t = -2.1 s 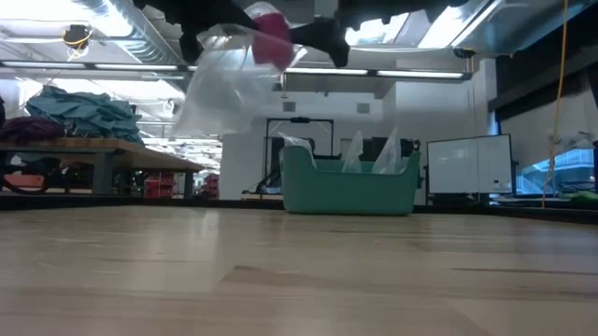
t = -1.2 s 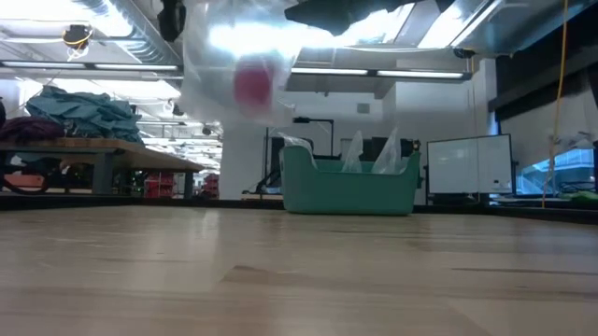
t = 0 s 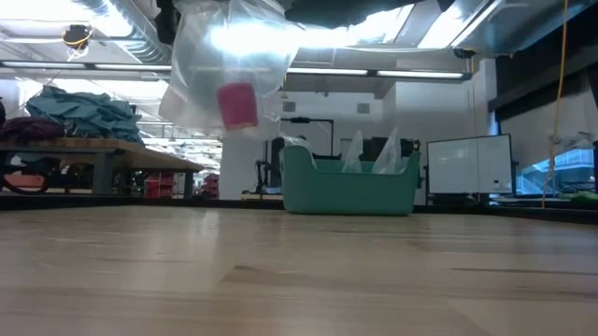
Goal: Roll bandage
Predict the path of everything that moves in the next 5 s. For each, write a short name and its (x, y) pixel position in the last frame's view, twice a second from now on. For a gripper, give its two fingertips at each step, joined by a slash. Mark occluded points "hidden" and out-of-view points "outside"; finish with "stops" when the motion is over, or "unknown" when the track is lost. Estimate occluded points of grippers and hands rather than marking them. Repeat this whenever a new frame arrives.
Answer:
pink bandage roll: (237, 105) (238, 105) (239, 104) (238, 101) (237, 101) (233, 100) (271, 132) (274, 124) (277, 125) (271, 118) (268, 106)
clear zipper bag: (230, 67) (231, 67) (231, 66) (227, 64) (227, 64) (225, 63) (253, 96) (258, 87) (262, 88) (256, 81) (250, 69)
robot's left gripper: outside outside outside outside outside outside outside (203, 5)/outside (201, 25)/(196, 7) (201, 24)/(196, 6) outside
robot's right gripper: (292, 9)/(286, 18) (285, 11)/(289, 14) (284, 6)/(285, 9) (288, 23)/(291, 24) (288, 22)/(289, 23) (288, 20)/(288, 20) (298, 41)/(298, 41) (305, 23)/(305, 23) (306, 24)/(306, 24) (308, 26)/(308, 26) (300, 13)/(300, 13)

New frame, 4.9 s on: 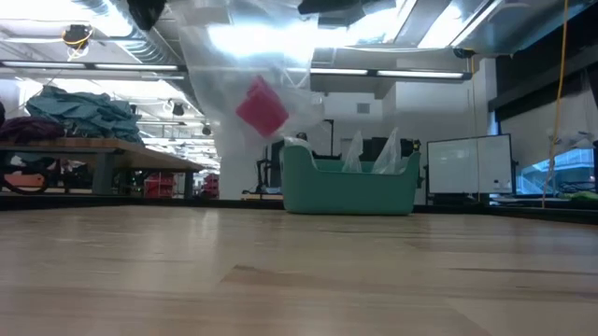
pink bandage roll: (263, 108) (261, 91) (265, 90) (267, 89) (259, 85) (253, 88) (231, 101) (200, 117) (184, 124) (189, 145) (212, 143)
clear zipper bag: (249, 71) (247, 57) (252, 55) (252, 55) (246, 54) (243, 56) (229, 69) (206, 84) (192, 92) (199, 106) (215, 106)
robot's left gripper: outside (184, 16)/(181, 3) (185, 10)/outside (185, 7)/outside outside outside outside (174, 12)/(174, 12) outside (180, 12)/(180, 12) (190, 10)/(190, 10)
robot's right gripper: (300, 13)/(300, 13) outside (296, 6)/(296, 6) (295, 4)/(295, 4) outside (295, 5)/(295, 5) (296, 7)/(296, 7) outside outside outside outside

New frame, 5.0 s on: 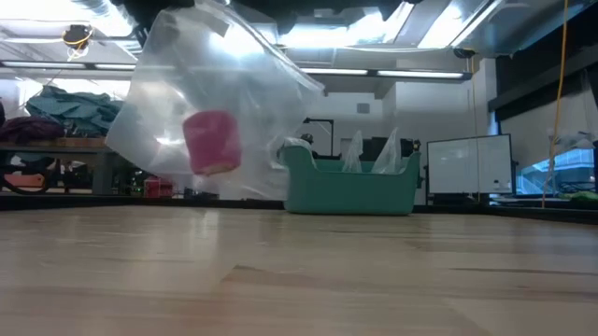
pink bandage roll: (212, 143) (222, 142) (207, 154) (208, 155) (209, 156) (209, 158) (229, 158) (245, 157) (257, 152) (266, 145) (267, 146)
clear zipper bag: (215, 106) (207, 101) (196, 109) (196, 110) (196, 111) (195, 112) (217, 111) (236, 109) (247, 105) (257, 101) (258, 102)
robot's left gripper: (190, 10)/(190, 10) (191, 4)/(191, 4) (187, 10)/(187, 10) (183, 15)/(183, 15) (184, 15)/(184, 15) (184, 15)/(184, 15) (195, 10)/(195, 10) (218, 19)/(218, 19) (228, 8)/(228, 8) (237, 3)/(237, 3) (233, 6)/(233, 6)
robot's right gripper: outside outside outside outside outside outside outside outside outside/(232, 5) stops

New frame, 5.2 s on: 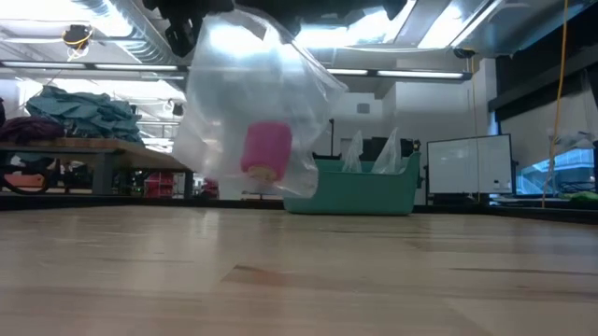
pink bandage roll: (266, 150) (264, 149) (262, 148) (251, 150) (191, 154) (158, 147) (177, 156) (175, 155) (166, 151) (158, 146) (163, 148)
clear zipper bag: (258, 105) (256, 105) (254, 104) (242, 106) (203, 110) (177, 102) (189, 108) (191, 108) (189, 105) (186, 102) (191, 105)
robot's right gripper: outside/(235, 5) (236, 4)/(235, 9) (235, 2)/(234, 12) (235, 2)/(235, 3) (243, 19)/(242, 20) (241, 21)/(240, 23) (240, 18)/(240, 20) (236, 7)/(235, 20) (236, 6)/(235, 13) (242, 18)/(241, 22) (243, 28)/(243, 28)

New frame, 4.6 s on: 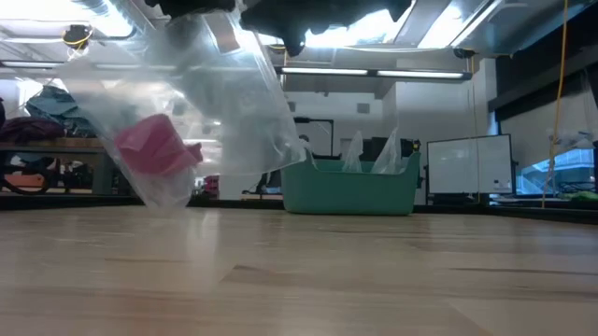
pink bandage roll: (156, 146) (165, 148) (175, 153) (174, 152) (143, 136) (146, 128) (150, 104) (233, 149) (228, 152) (217, 147) (214, 140)
clear zipper bag: (186, 102) (192, 106) (200, 109) (200, 109) (178, 96) (175, 87) (183, 68) (230, 111) (225, 113) (219, 106) (208, 104)
robot's left gripper: (232, 8)/(232, 8) (231, 2)/(231, 2) (230, 5)/(230, 5) (230, 5)/(230, 5) outside outside outside outside outside outside (233, 26)/(219, 10)
robot's right gripper: (244, 20)/(242, 25) (239, 19)/(239, 21) outside/(235, 13) outside/(235, 11) (239, 9)/(239, 11) (245, 20)/(244, 25) (249, 19)/(248, 24) (265, 31)/(263, 36) (266, 35)/(264, 38) (265, 33)/(263, 37) (264, 19)/(261, 23)

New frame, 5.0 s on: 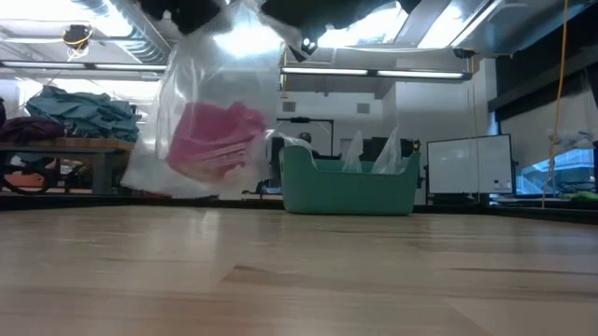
pink bandage roll: (214, 140) (186, 126) (184, 134) (187, 141) (184, 139) (221, 120) (288, 93) (334, 104) (349, 116) (331, 134) (330, 156)
clear zipper bag: (208, 104) (176, 94) (188, 100) (196, 102) (193, 101) (220, 86) (278, 66) (323, 88) (340, 101) (326, 121) (334, 140)
robot's left gripper: (233, 26)/(219, 10) (204, 32)/(189, 19) (201, 23)/(200, 23) (202, 20)/(202, 20) (202, 19)/(202, 19) (213, 27)/(213, 27) outside (308, 43)/(308, 43) (326, 59)/(326, 59) (323, 73)/(323, 73) (327, 88)/(327, 88)
robot's right gripper: (264, 19)/(261, 23) (265, 14)/(263, 19) (270, 16)/(268, 21) (306, 49)/(303, 54) (296, 45)/(288, 61) (293, 24)/(285, 45) outside outside (370, 25)/(369, 24) (369, 25)/(368, 24) (367, 21)/(366, 19)

